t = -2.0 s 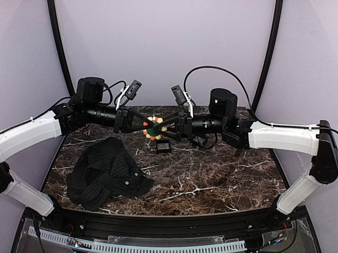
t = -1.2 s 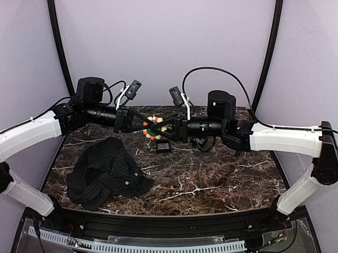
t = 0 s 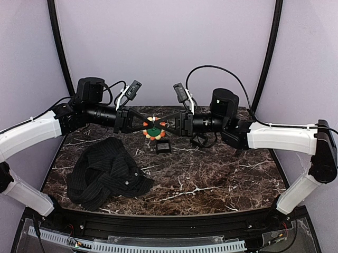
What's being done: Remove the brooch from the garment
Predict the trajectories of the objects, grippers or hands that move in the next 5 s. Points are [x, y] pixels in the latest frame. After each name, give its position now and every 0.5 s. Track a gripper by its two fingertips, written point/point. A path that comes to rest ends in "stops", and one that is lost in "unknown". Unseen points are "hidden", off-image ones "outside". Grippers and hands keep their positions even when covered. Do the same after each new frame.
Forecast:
flower brooch: [154, 129] [154, 130] [154, 130] [154, 131] [154, 131] [156, 134] [158, 137] [159, 137] [158, 133] stops
left gripper: [154, 124]/[154, 125] [154, 126]/[154, 127] [154, 126]/[154, 128] [154, 127]/[154, 128] [154, 128]/[154, 129] [155, 130]/[155, 131] [157, 133]/[157, 135] [158, 133]/[158, 134] [158, 129]/[158, 130] stops
right gripper: [154, 123]/[154, 124] [154, 123]/[154, 125] [154, 124]/[154, 125] [154, 124]/[154, 126] [154, 125]/[154, 126] [154, 125]/[154, 127] [153, 125]/[153, 126] [156, 124]/[156, 125] [160, 124]/[160, 125] [159, 128]/[159, 130] [156, 127]/[156, 129]

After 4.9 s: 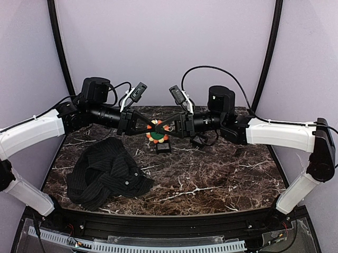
flower brooch: [157, 131] [157, 131] [157, 131] [158, 131] [158, 132] [159, 131] [159, 131] [158, 132] [158, 134] [160, 137] [161, 139]
left gripper: [157, 128]/[157, 129] [157, 127]/[157, 128] [157, 127]/[157, 128] [157, 127]/[157, 128] [158, 128]/[158, 129] [158, 127]/[158, 128] [158, 127]/[158, 128] [157, 128]/[157, 129] [158, 130]/[158, 131] [159, 132]/[159, 133] [160, 134]/[160, 136]

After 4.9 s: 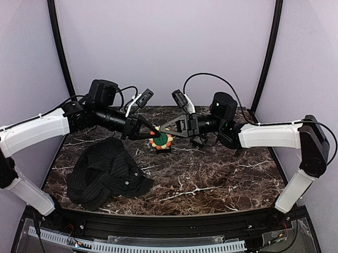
flower brooch: [161, 139] [162, 141] [164, 144] [163, 140] [161, 134] [161, 133] [161, 133] stops
left gripper: [160, 134]/[160, 135] [162, 136]/[161, 138] [163, 139]/[163, 140] [163, 135]/[162, 137] [161, 131]/[161, 132] [162, 129]/[162, 131] [163, 128]/[163, 129] [164, 127]/[164, 128] [165, 126]/[165, 127] stops

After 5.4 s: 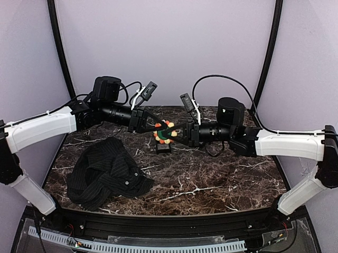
flower brooch: [165, 132] [167, 131] [171, 129] [173, 130] [172, 131] [172, 132] [172, 134] [171, 130] [169, 123] [168, 120] [168, 120]
left gripper: [167, 126]/[167, 127] [168, 125]/[168, 126] [166, 123]/[166, 124] [164, 121]/[164, 122] [167, 125]/[167, 126] [168, 126]/[168, 128] [168, 127]/[168, 128] [167, 123]/[167, 125] [165, 116]/[165, 118] [164, 113]/[164, 114] [164, 114]/[164, 115]
right gripper: [162, 132]/[162, 134] [164, 131]/[164, 133] [169, 129]/[169, 131] [172, 130]/[172, 132] [170, 132]/[170, 133] [171, 130]/[171, 131] [172, 127]/[172, 128] [172, 125]/[172, 127] [171, 124]/[171, 126] [168, 121]/[168, 122] [167, 119]/[167, 121]

